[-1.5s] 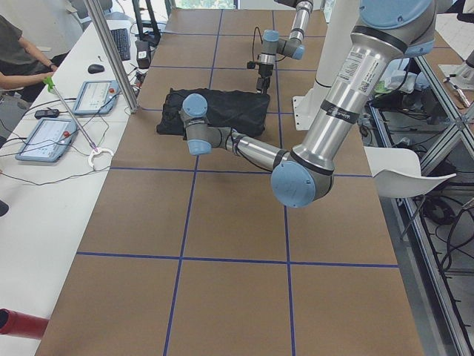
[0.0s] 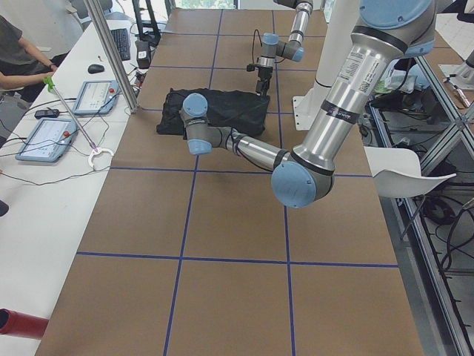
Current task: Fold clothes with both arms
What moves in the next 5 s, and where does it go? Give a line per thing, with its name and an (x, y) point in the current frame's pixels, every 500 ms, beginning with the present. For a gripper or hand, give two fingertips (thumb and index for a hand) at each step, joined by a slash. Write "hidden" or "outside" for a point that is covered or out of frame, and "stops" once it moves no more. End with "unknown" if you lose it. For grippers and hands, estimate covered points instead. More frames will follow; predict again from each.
robot's left gripper: (185, 134)/(185, 114) (185, 134)/(185, 115) (185, 134)/(186, 115) (185, 134)/(186, 115) (185, 134)/(186, 114) (185, 134)/(186, 115) (185, 134)/(186, 115) (186, 131)/(187, 111) (191, 125)/(191, 105) stops

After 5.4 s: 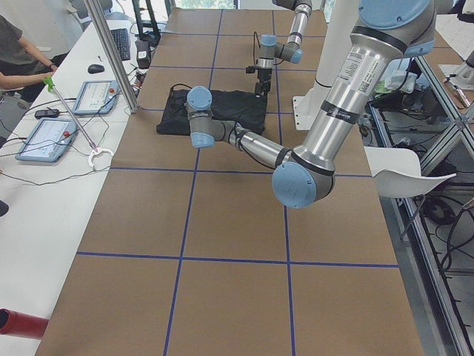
robot's left gripper: (192, 125)/(192, 105) (192, 125)/(192, 105) (192, 125)/(192, 105) (212, 122)/(210, 103) (242, 129)/(239, 111) (252, 134)/(249, 117) (259, 135)/(256, 119) (262, 136)/(259, 121) (263, 133)/(261, 123) (262, 123)/(262, 123) (267, 114)/(266, 113)
robot's right gripper: (259, 102)/(266, 99) (259, 101)/(263, 100) (260, 100)/(260, 100) (259, 99)/(260, 99) (258, 97)/(259, 97) (257, 95)/(258, 95) (257, 94)/(257, 94) (256, 94)/(257, 94) (256, 94)/(257, 94) (257, 93)/(258, 93) (266, 89)/(266, 89)

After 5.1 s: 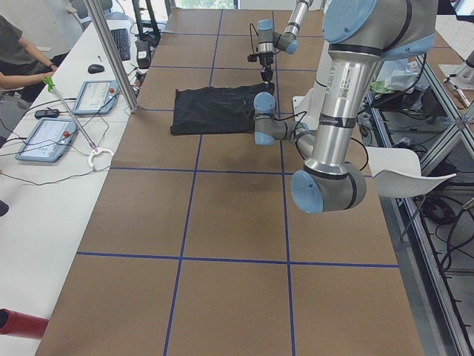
black shirt: (223, 110) (222, 109) (221, 108) (215, 107) (210, 107) (205, 107) (202, 107) (200, 108) stops
robot's left gripper: (269, 113)/(269, 113) (275, 111)/(275, 111) (268, 105)/(268, 104) (234, 100)/(234, 100) (208, 108)/(208, 107) (199, 114)/(199, 113) (195, 116)/(195, 115) (191, 114)/(191, 113) (189, 114)/(189, 114) (187, 113)/(187, 113) (187, 114)/(185, 107)
robot's right gripper: (269, 88)/(269, 88) (273, 88)/(274, 88) (260, 82)/(260, 82) (236, 81)/(237, 81) (217, 83)/(217, 84) (203, 83)/(204, 83) (197, 85)/(198, 85) (192, 84)/(192, 84) (187, 81)/(188, 81) (186, 84)/(187, 84) (184, 83)/(187, 84)

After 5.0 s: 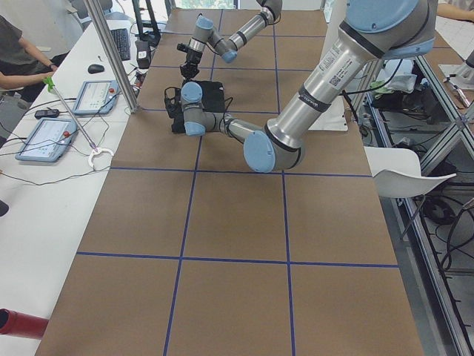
robot's left gripper: (187, 114)/(185, 107) (177, 121)/(173, 103) (171, 140)/(169, 121) (161, 170)/(166, 149) (155, 204)/(167, 184) (156, 234)/(171, 214) (159, 251)/(174, 228) (165, 259)/(179, 235) (169, 266)/(182, 241) (182, 280)/(194, 255) (191, 281)/(202, 256)
robot's right gripper: (184, 83)/(187, 84) (178, 79)/(190, 81) (177, 72)/(188, 72) (186, 51)/(192, 47) (204, 40)/(205, 33) (217, 32)/(215, 25) (216, 19)/(215, 13) (218, 13)/(218, 7) (224, 7)/(224, 2) (245, 4)/outside (252, 5)/outside

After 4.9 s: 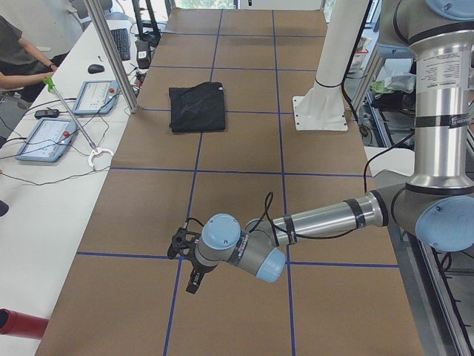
hand on the left: (54, 73)/(57, 77) (54, 73)/(57, 77) (54, 73)/(57, 76) (45, 76)/(48, 80) (34, 79)/(37, 84) (31, 82)/(34, 86) (29, 85)/(33, 89) (33, 82)/(36, 88) (38, 78)/(41, 87) (42, 74)/(45, 87) (45, 75)/(48, 86)
hand on the right: (53, 70)/(58, 72) (53, 70)/(58, 72) (53, 70)/(58, 72) (52, 64)/(57, 66) (52, 56)/(57, 58) (51, 55)/(56, 57) (49, 54)/(55, 56) (50, 60)/(55, 61) (50, 66)/(56, 67) (51, 72)/(56, 72) (50, 73)/(55, 74)
robot's left gripper: (191, 285)/(202, 259) (189, 262)/(200, 237) (193, 260)/(208, 237) (210, 264)/(222, 239) (214, 258)/(224, 233) (212, 256)/(223, 231) (208, 253)/(220, 229) (205, 252)/(217, 228) (204, 254)/(216, 230) stops

